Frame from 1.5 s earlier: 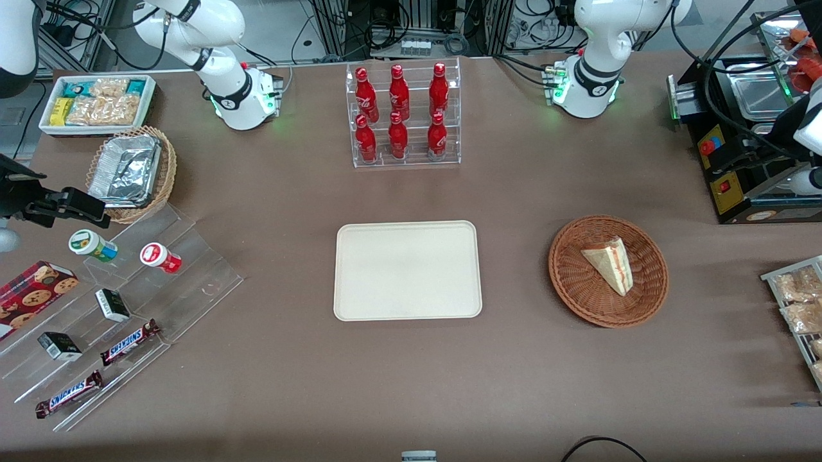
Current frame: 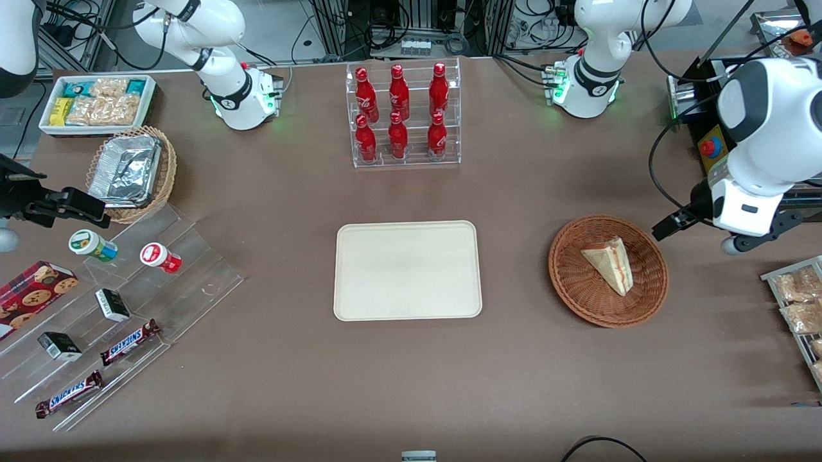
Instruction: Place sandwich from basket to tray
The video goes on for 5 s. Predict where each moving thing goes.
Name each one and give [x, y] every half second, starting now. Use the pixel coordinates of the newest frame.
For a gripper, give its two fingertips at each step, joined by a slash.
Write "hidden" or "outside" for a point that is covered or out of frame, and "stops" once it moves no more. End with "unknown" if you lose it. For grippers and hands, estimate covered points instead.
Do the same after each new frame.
triangular sandwich: [610, 264] [610, 264] [610, 264] [610, 264] [610, 264] [609, 265] [594, 269] [532, 272] [475, 270] [450, 272] [441, 275]
gripper: [657, 236]/[692, 218] [632, 243]/[665, 225] [616, 260]/[645, 240] [602, 267]/[630, 246] [595, 263]/[617, 247] [605, 259]/[615, 253] [596, 252]/[603, 250] [526, 247]/[534, 246] [472, 247]/[479, 247] [452, 253]/[459, 254] [444, 259]/[451, 260]

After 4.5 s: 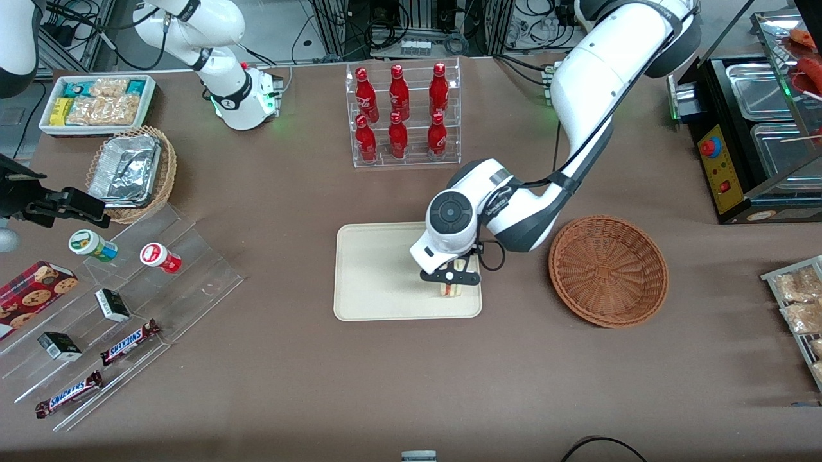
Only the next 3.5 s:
gripper: [452, 253]/[459, 254] [444, 259]/[451, 260] [436, 264]/[447, 264] [427, 269]/[460, 271] [449, 293]/[487, 291] [527, 301]/[570, 291] [600, 283]/[647, 270] [671, 228]/[722, 216]

